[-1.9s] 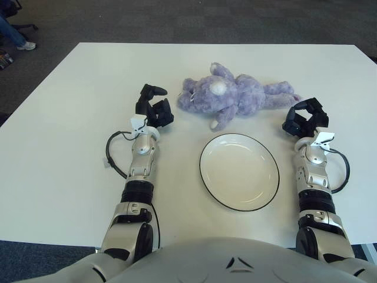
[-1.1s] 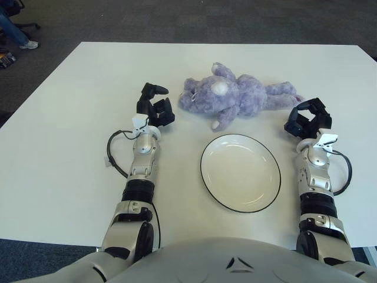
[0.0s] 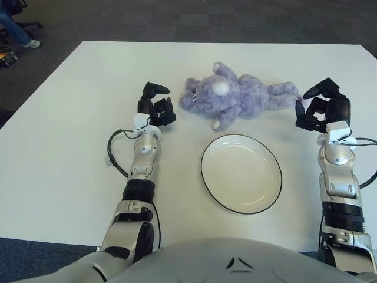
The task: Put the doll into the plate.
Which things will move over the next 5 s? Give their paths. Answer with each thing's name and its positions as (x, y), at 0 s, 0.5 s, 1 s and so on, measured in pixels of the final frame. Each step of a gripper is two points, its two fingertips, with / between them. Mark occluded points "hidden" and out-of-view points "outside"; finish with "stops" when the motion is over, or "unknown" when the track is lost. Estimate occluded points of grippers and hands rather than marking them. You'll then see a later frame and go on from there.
right gripper: (298, 100)/(303, 97) (291, 100)/(301, 92) (279, 103)/(294, 75) (270, 101)/(286, 60) (262, 103)/(275, 54) (257, 106)/(265, 55) (251, 107)/(257, 56) (247, 107)/(249, 56) (244, 106)/(244, 58) (243, 107)/(240, 62) (242, 110)/(239, 68)

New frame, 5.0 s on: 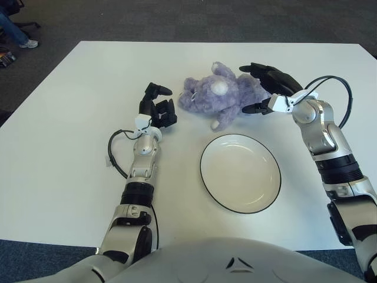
purple plush bunny: (234, 96) (234, 96) (234, 94) (235, 93) (236, 91) (237, 89) (237, 87) (239, 86) (241, 87) (243, 87) (246, 85)
right gripper: (242, 110)/(239, 68) (242, 115)/(239, 76) (241, 116)/(239, 77) (238, 115)/(238, 78) (236, 115)/(238, 79) (232, 113)/(240, 80) (231, 110)/(242, 80) (233, 108)/(245, 80) (237, 109)/(248, 81) (239, 109)/(249, 82) (241, 108)/(254, 83)

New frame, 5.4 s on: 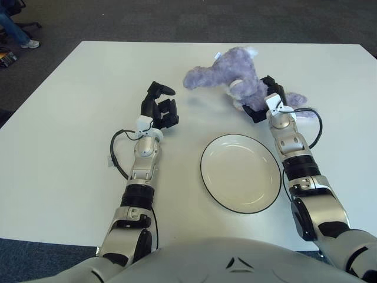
purple plush bunny: (249, 83) (256, 71) (263, 59) (269, 51) (276, 49) (283, 47) (271, 75) (259, 98) (253, 109) (250, 116) (247, 123)
right gripper: (243, 106)/(259, 83) (250, 101)/(269, 82) (256, 97)/(280, 80) (263, 95)/(289, 80) (270, 98)/(295, 84) (276, 100)/(302, 87) (276, 118)/(302, 87) (275, 132)/(291, 84) (275, 141)/(282, 90) (276, 145)/(278, 97) (277, 149)/(273, 104)

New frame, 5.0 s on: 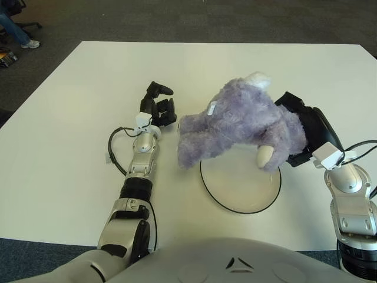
purple plush bunny: (247, 123) (248, 123) (248, 123) (248, 123) (247, 126) (245, 131) (245, 141) (246, 150) stops
right gripper: (277, 149)/(273, 104) (277, 150)/(274, 105) (277, 151)/(274, 106) (277, 152)/(274, 106) (274, 153)/(274, 102) (272, 155)/(274, 96) (274, 155)/(277, 92) (281, 160)/(277, 94) (297, 159)/(282, 92) (317, 142)/(302, 81) (332, 116)/(325, 66)

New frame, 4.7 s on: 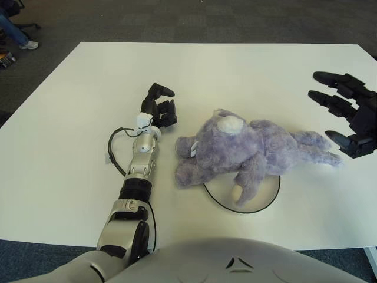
right gripper: (325, 132)/(313, 75) (336, 106)/(333, 61) (336, 94)/(320, 74) (319, 102)/(308, 96) (307, 107)/(304, 105) (296, 111)/(300, 113) (304, 116)/(302, 114) (310, 118)/(303, 113) stops

